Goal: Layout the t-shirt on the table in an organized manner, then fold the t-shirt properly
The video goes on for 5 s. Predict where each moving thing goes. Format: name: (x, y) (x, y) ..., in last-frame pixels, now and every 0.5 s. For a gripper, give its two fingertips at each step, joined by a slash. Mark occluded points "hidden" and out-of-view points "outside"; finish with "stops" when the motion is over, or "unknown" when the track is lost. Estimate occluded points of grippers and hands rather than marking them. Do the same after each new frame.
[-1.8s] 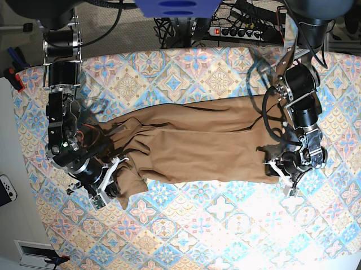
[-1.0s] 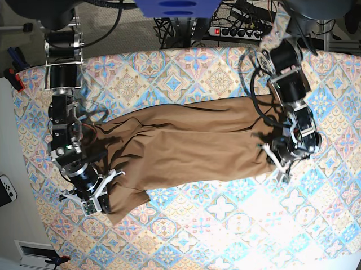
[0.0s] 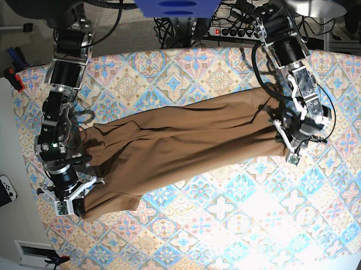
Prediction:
brown t-shirt: (174, 146) (179, 134) (178, 128) (176, 127) (174, 125) (173, 124) (175, 123) (175, 125) (175, 125) (172, 125) (177, 123)
robot's left gripper: (288, 148)/(287, 147) (290, 135)/(290, 135) (293, 128)/(293, 127) (291, 111)/(290, 111) (296, 106)/(293, 105) (302, 108)/(283, 99) (305, 101)/(282, 95) (295, 89)/(275, 88) (283, 103)/(266, 105) (263, 111)/(258, 111) (273, 112)/(272, 112)
robot's right gripper: (78, 205)/(78, 205) (86, 176)/(86, 176) (79, 156)/(78, 156) (77, 142)/(76, 142) (81, 133)/(80, 133) (88, 132)/(72, 131) (96, 126)/(80, 127) (98, 116)/(82, 117) (97, 116)/(82, 117) (113, 104)/(97, 107) (113, 103)/(97, 106)

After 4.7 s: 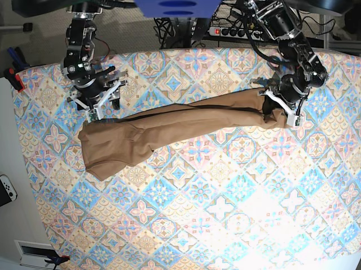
brown t-shirt: (171, 125) (181, 121) (176, 124) (168, 127) (159, 131) (160, 131) (163, 130) (164, 129) stops
robot's left gripper: (259, 110)/(257, 110) (287, 108)/(286, 108) (254, 118)/(253, 117) (210, 132)/(208, 130) (198, 132)/(188, 125) (173, 145)/(159, 130) (244, 153)/(227, 143) (266, 144)/(249, 135) (265, 141)/(248, 132) (264, 141)/(247, 132) (264, 138)/(248, 128)
robot's right gripper: (113, 102)/(97, 105) (113, 104)/(97, 106) (113, 104)/(98, 107) (112, 104)/(97, 106) (112, 103)/(97, 106) (111, 103)/(95, 106) (89, 121)/(72, 122) (93, 134)/(78, 133) (105, 128)/(93, 125) (121, 136)/(109, 134) (119, 133)/(118, 133)

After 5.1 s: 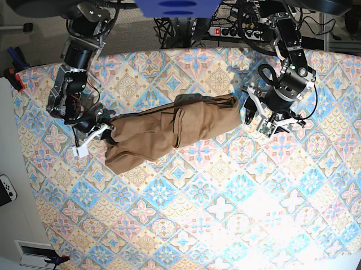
brown t-shirt: (166, 129) (149, 146) (159, 142) (169, 137) (176, 135) (180, 130) (184, 125) (186, 120) (186, 118) (186, 117) (187, 114)
robot's left gripper: (263, 137)/(247, 127) (262, 132)/(246, 123) (262, 132)/(246, 122) (262, 132)/(246, 123) (262, 131)/(246, 122) (260, 131)/(244, 122) (260, 131)/(244, 121) (236, 146)/(220, 135) (189, 143)/(189, 143) (204, 132)/(204, 132) (200, 128)/(200, 128)
robot's right gripper: (117, 133)/(116, 133) (101, 160)/(99, 160) (130, 132)/(128, 133) (147, 130)/(145, 131) (178, 125)/(177, 126) (197, 98)/(188, 105) (215, 105)/(208, 114) (184, 135)/(184, 135) (154, 142)/(154, 142) (165, 123)/(165, 123) (164, 123)/(164, 123)

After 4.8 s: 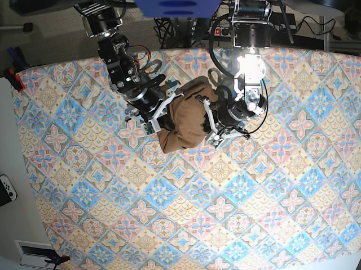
brown t-shirt: (187, 115) (188, 112) (187, 117) (192, 120) (187, 120) (187, 120) (184, 122) (166, 127) (149, 121) stops
robot's left gripper: (198, 129)/(198, 129) (210, 143)/(210, 143) (184, 94)/(184, 94) (226, 115)/(225, 115) (215, 149)/(215, 149) (238, 119)/(237, 118) (217, 114)/(217, 113) (180, 149)/(180, 149) (209, 148)/(209, 148) (241, 102)/(241, 102) (243, 62)/(242, 62)
robot's right gripper: (165, 120)/(165, 120) (161, 146)/(161, 146) (137, 154)/(137, 154) (137, 153)/(137, 153) (137, 153)/(137, 153) (137, 152)/(137, 152) (138, 147)/(138, 147) (129, 144)/(129, 144) (113, 123)/(113, 123) (99, 107)/(99, 107) (95, 75)/(95, 75)

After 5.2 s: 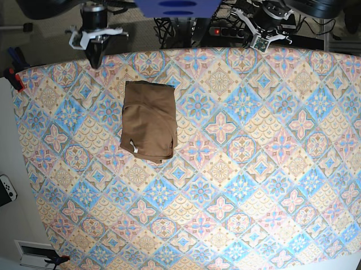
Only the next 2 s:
robot's left gripper: (243, 52)/(243, 51) (238, 31)/(238, 31) (237, 23)/(236, 23) (230, 18)/(230, 18) (242, 21)/(242, 21)
robot's right gripper: (97, 62)/(97, 62) (110, 15)/(110, 15) (111, 14)/(111, 14) (105, 0)/(105, 0) (118, 11)/(118, 11)

